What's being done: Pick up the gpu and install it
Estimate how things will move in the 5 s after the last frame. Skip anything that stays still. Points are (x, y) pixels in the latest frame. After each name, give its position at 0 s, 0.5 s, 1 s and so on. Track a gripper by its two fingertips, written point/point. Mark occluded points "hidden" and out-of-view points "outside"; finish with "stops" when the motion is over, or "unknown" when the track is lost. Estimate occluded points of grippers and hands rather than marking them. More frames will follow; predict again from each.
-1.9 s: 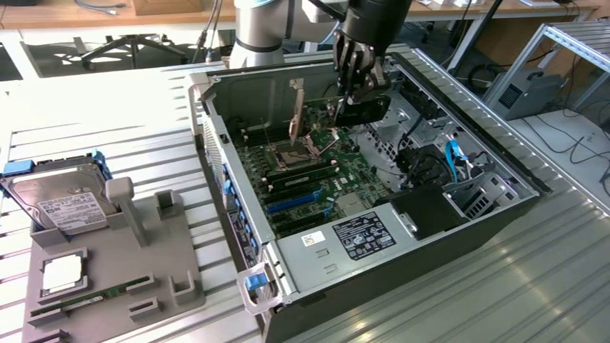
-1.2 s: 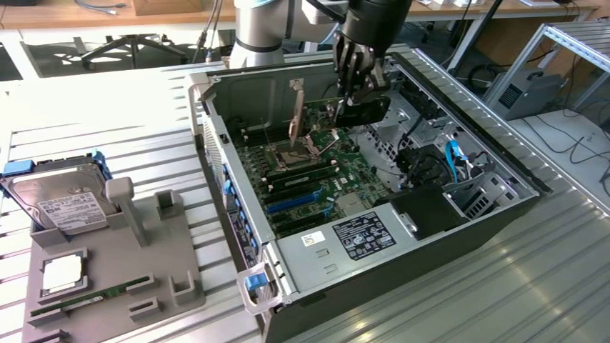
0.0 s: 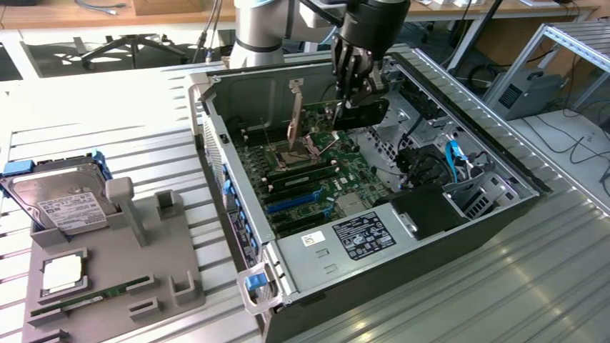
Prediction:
graphics card with metal bracket: (337, 119) (337, 120) (337, 122) (339, 124) (341, 126) (343, 130) (345, 134) (347, 138) (348, 140) stops
gripper: (340, 106)/(345, 114) (340, 107)/(344, 115) (340, 108)/(344, 116) (341, 110)/(345, 118) (343, 114)/(347, 122) (345, 117)/(349, 125) (347, 121)/(351, 129) (350, 126)/(354, 134) stops

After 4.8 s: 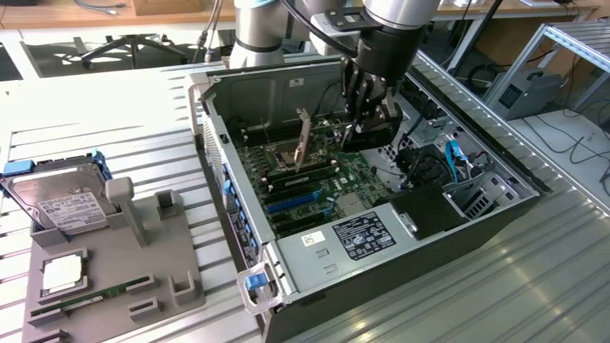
graphics card with metal bracket: (347, 142) (344, 143) (340, 145) (337, 146) (333, 147) (331, 149) (329, 150) (328, 152) (327, 154) stops
gripper: (349, 128)/(354, 137) (346, 129)/(351, 138) (341, 131)/(345, 140) (337, 132)/(342, 141) (333, 134)/(338, 143) (331, 135)/(336, 144) (330, 136)/(334, 145) (329, 137)/(334, 146) (328, 142)/(332, 151) stops

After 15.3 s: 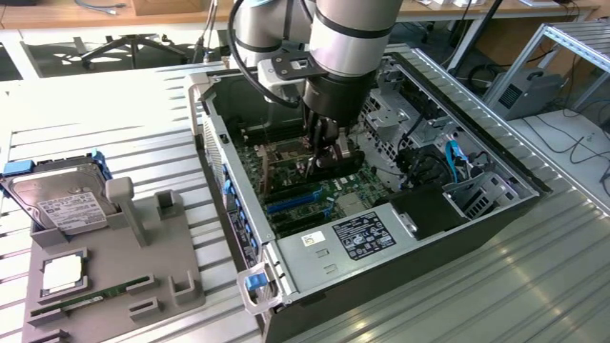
graphics card with metal bracket: (313, 172) (311, 175) (311, 177) (311, 180) (309, 181) (308, 181) (307, 181) (304, 181) (303, 182) stops
gripper: (313, 159)/(317, 168) (312, 162)/(316, 171) (312, 165)/(315, 174) (313, 169)/(316, 178) (312, 170)/(316, 178) (310, 169)/(314, 177) (307, 169)/(311, 177) (305, 168)/(309, 177) (302, 169)/(306, 177) stops

